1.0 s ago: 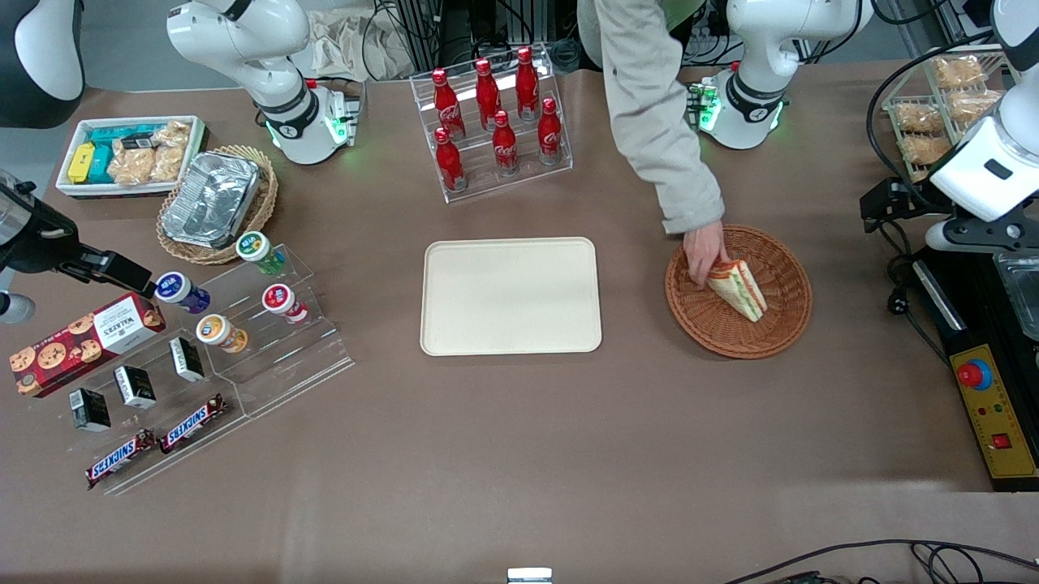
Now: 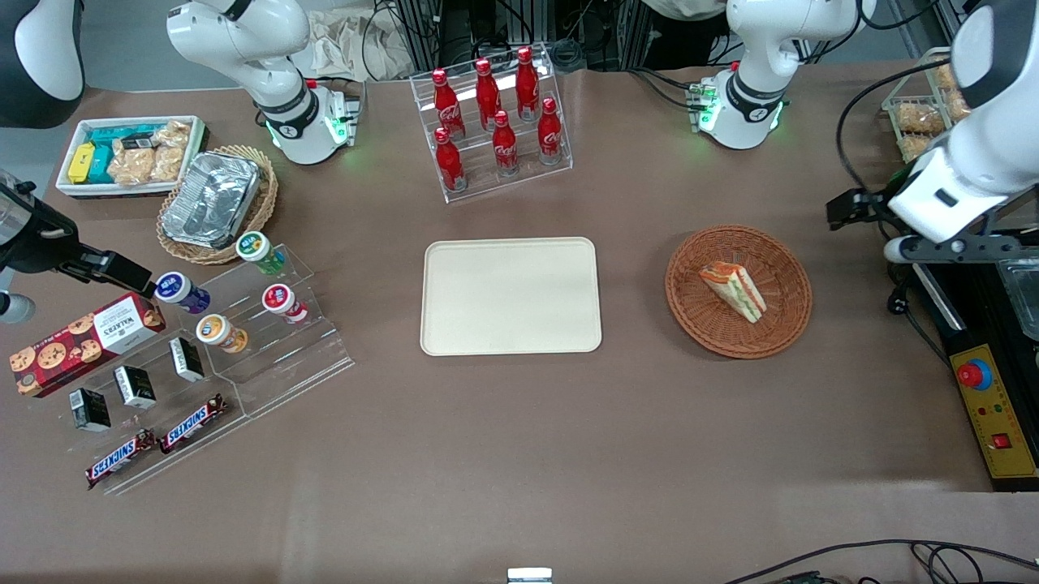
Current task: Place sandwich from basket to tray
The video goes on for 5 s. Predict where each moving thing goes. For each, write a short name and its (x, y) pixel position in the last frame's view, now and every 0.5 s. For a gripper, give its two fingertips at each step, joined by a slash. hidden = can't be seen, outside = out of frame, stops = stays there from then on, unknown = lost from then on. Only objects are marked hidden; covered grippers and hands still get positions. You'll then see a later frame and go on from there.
wrapped triangular sandwich: (734, 290) (734, 290) (734, 290) (734, 290) (734, 290) (734, 290) (739, 281) (773, 272) (812, 263) (799, 255) (755, 248)
gripper: (833, 225)/(895, 224) (778, 252)/(822, 240) (743, 269)/(778, 248) (731, 291)/(764, 266) (724, 298)/(754, 272) (724, 294)/(751, 271) (736, 280)/(744, 274) (768, 268)/(774, 263) (823, 256)/(831, 251) (823, 255)/(831, 251) (770, 244)/(778, 241)

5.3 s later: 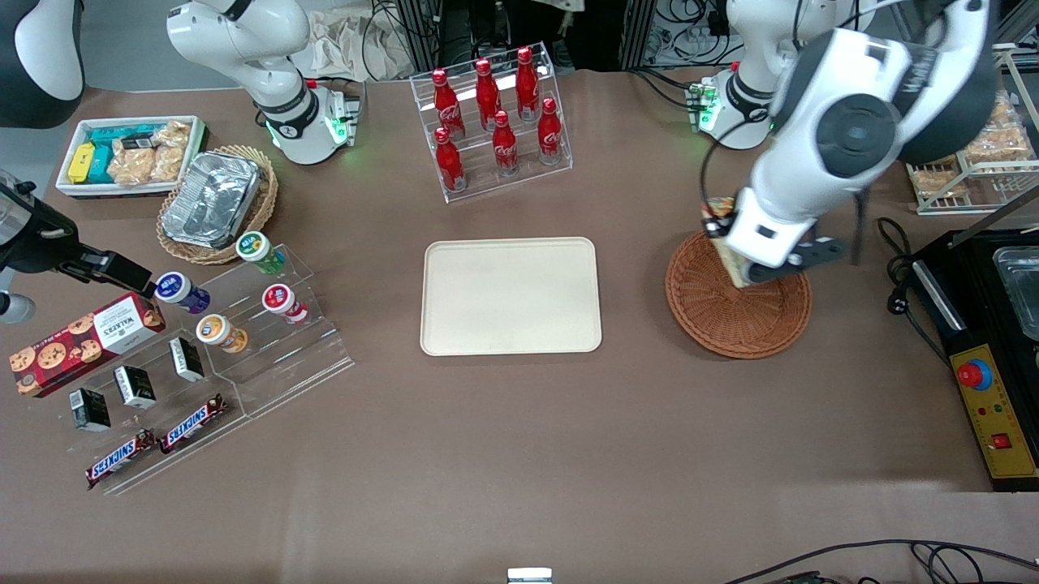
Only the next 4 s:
wrapped triangular sandwich: (729, 243) (677, 269) (617, 293) (587, 304) (580, 308) stops
gripper: (728, 232)/(736, 229) (670, 242)/(678, 239) (604, 272)/(612, 272) (569, 284)/(577, 284) (574, 294)/(581, 294) (581, 297)/(614, 296) (649, 303)/(700, 295) (746, 285)/(804, 283) (817, 271)/(877, 270)

